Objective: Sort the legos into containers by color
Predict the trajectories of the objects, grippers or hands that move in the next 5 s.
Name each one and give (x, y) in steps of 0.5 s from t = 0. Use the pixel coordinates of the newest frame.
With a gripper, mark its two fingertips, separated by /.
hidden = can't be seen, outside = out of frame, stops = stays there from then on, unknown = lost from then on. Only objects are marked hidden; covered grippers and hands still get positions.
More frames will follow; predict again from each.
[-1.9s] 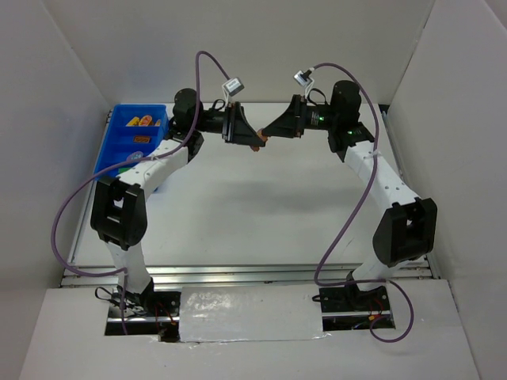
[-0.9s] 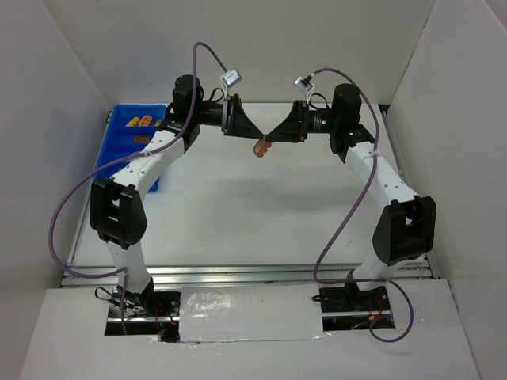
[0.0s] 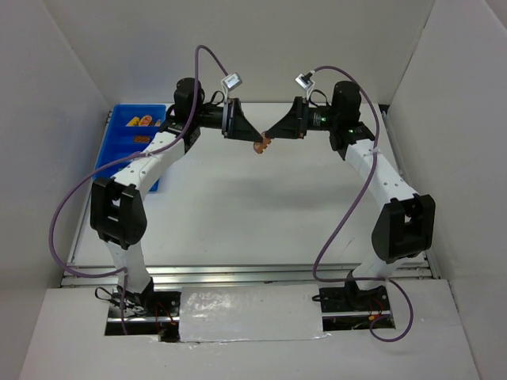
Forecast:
brown flat lego plate: (265, 143) (265, 143) (263, 131) (262, 128) (262, 128) (262, 130) (265, 130) (268, 132) (272, 135) stops
purple and pink rounded lego: (261, 142) (261, 142) (259, 128) (258, 125) (258, 124) (256, 126) (244, 121) (195, 109) (142, 140) (129, 151) (126, 154)
robot's left gripper: (263, 140)/(262, 140) (262, 139)/(262, 138) (257, 126)/(258, 126) (258, 124)/(258, 123) (256, 124)/(257, 123) (255, 126)/(255, 125) (245, 119)/(245, 118) (201, 108)/(206, 104) (129, 150)/(134, 140) (121, 160)/(125, 150) (117, 157)/(120, 147)
robot's right gripper: (266, 133)/(267, 133) (265, 130)/(266, 131) (264, 126)/(264, 128) (260, 126)/(260, 127) (260, 127)/(260, 128) (260, 129)/(260, 129) (266, 129)/(266, 129) (267, 132)/(268, 132) (271, 134)/(274, 135) stops

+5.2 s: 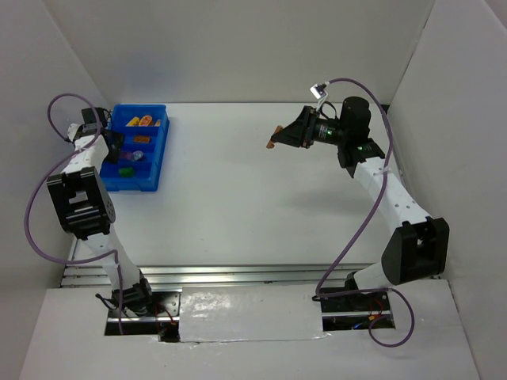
brown flat lego plate: (275, 137) (273, 137) (269, 128) (269, 126) (269, 126) (237, 110) (207, 96) hidden (134, 134) stops
robot's left gripper: (117, 160)/(121, 144) (124, 142)/(134, 121) (247, 123)/(256, 123) (260, 131)/(260, 135) (268, 135)/(268, 137) (268, 128)/(268, 130) (164, 107)/(171, 101) (133, 130)/(138, 121) (134, 137)/(138, 128) stops
robot's right gripper: (272, 137)/(275, 137) (271, 137)/(273, 137) (268, 128)/(268, 128) (267, 126)/(267, 126) (266, 128)/(267, 127) (268, 125)/(269, 124) (284, 123)/(287, 126) (283, 126)/(288, 130) (279, 130)/(285, 132) stops

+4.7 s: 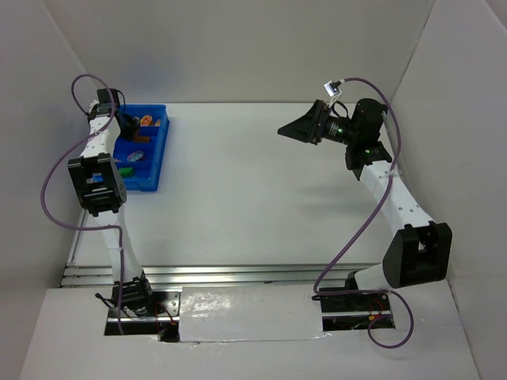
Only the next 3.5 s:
robot's left gripper: (133, 137)/(137, 128) (133, 139)/(137, 131) (132, 140)/(136, 131) (131, 140)/(136, 128) (131, 139)/(139, 122) (118, 114)/(143, 97) (114, 167)/(146, 156) (91, 211)/(125, 198)
robot's right gripper: (279, 130)/(285, 131) (279, 129)/(285, 131) (279, 128)/(285, 131) (279, 128)/(285, 130) (278, 127)/(284, 130) (292, 100)/(311, 110) (333, 136)/(362, 142) (354, 196)/(383, 198)

